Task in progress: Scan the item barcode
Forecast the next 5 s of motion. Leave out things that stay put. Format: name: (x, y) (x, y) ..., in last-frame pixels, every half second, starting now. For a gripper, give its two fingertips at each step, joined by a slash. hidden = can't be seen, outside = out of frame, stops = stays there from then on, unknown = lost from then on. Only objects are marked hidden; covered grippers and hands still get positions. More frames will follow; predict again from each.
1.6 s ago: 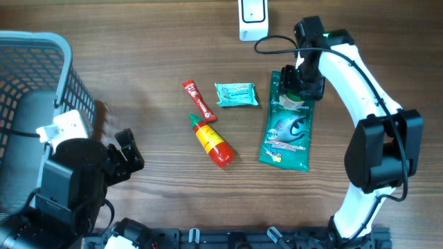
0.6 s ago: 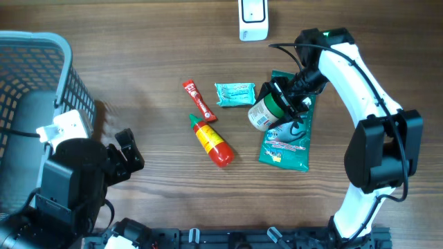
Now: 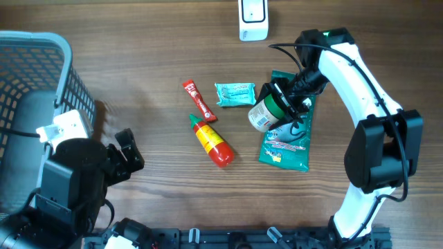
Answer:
white jar with green lid: (266, 113) hidden hidden hidden hidden hidden (433, 69) hidden hidden hidden hidden
robot's right gripper: (257, 108)/(270, 128) (255, 75)/(270, 90) (285, 36)/(305, 49) outside outside outside outside outside (441, 24)/outside (250, 68)/(274, 82) (232, 92)/(242, 108)

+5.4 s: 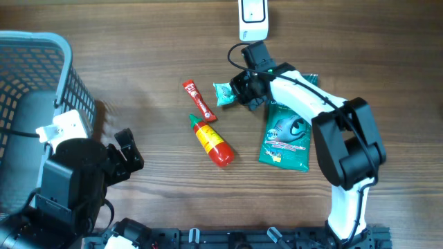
light teal wipes packet: (234, 93) (221, 74) (216, 70) (214, 68) (211, 59) (229, 29) (262, 1) hidden hidden hidden hidden
robot's right gripper: (235, 94)/(236, 95) (226, 79)/(226, 79) (213, 69)/(213, 68) (214, 65)/(214, 65) (213, 66)/(213, 65) (225, 24)/(226, 24) (277, 6)/(277, 7) outside (348, 5)/(349, 6) outside (376, 35)/(396, 61)

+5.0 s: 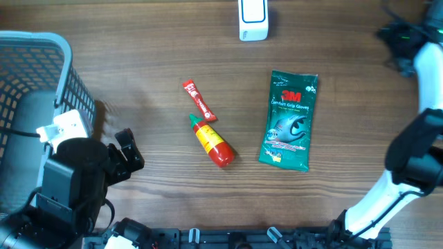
green 3M gloves pack: (289, 121) (288, 122) (282, 127) (233, 102) (226, 81) (226, 84) (226, 81) (224, 76) (222, 70) stops
robot's right gripper: (376, 35)/(396, 61) (260, 99)/(292, 103) (281, 128)/(285, 128) (229, 110)/(229, 110) (221, 86)/(221, 86) (220, 84)/(220, 85) (220, 84)/(220, 85) (219, 77)/(219, 78) (217, 82)/(217, 81) (217, 73)/(217, 74) (218, 69)/(218, 71)

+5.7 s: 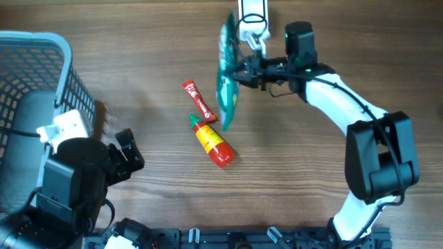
green 3M gloves pack: (228, 71) (273, 91) (283, 59) (271, 14) (323, 21) (417, 52) (437, 98) stops
red sauce bottle with yellow label: (213, 142) (213, 142) (213, 142) (213, 142) (213, 142) (213, 142) (213, 142) (213, 142) (213, 142) (213, 141) (222, 120)
robot's right gripper: (228, 75)/(228, 76) (291, 96)/(292, 97) (289, 71)/(289, 72) outside outside (441, 38)/(441, 39) (441, 65)/outside (287, 39)/(314, 43) (194, 137)/(217, 119) (210, 158)/(230, 144) (210, 148)/(225, 145)

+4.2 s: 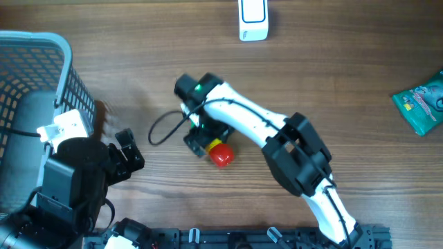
red sauce bottle with yellow label: (213, 142) (214, 140) (227, 107) (224, 108) (222, 110) (219, 111) hidden hidden hidden hidden hidden
robot's right gripper: (201, 156)/(225, 137) (213, 154)/(229, 146) (220, 119)/(229, 121) (221, 107)/(221, 111) (207, 130)/(207, 130) (215, 130)/(222, 123) (240, 69)/(256, 58) (265, 11)/outside (257, 16)/(270, 3) (268, 24)/(280, 10) (394, 46)/(417, 45)

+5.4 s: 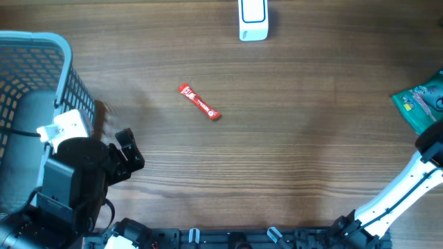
red stick sachet: (199, 102) (199, 102) (199, 102) (199, 102) (208, 107) (212, 95) (216, 79) (224, 100) (218, 110) (208, 104) (192, 96)
robot's right gripper: outside (440, 58)/outside (247, 32)/(273, 32) (186, 105)/(202, 91) (205, 111)/(206, 111) (219, 82)/(219, 82) (210, 74)/(210, 74) (200, 106)/(228, 95) (211, 128)/(232, 117) (213, 126)/(214, 126) (194, 101)/(194, 101)

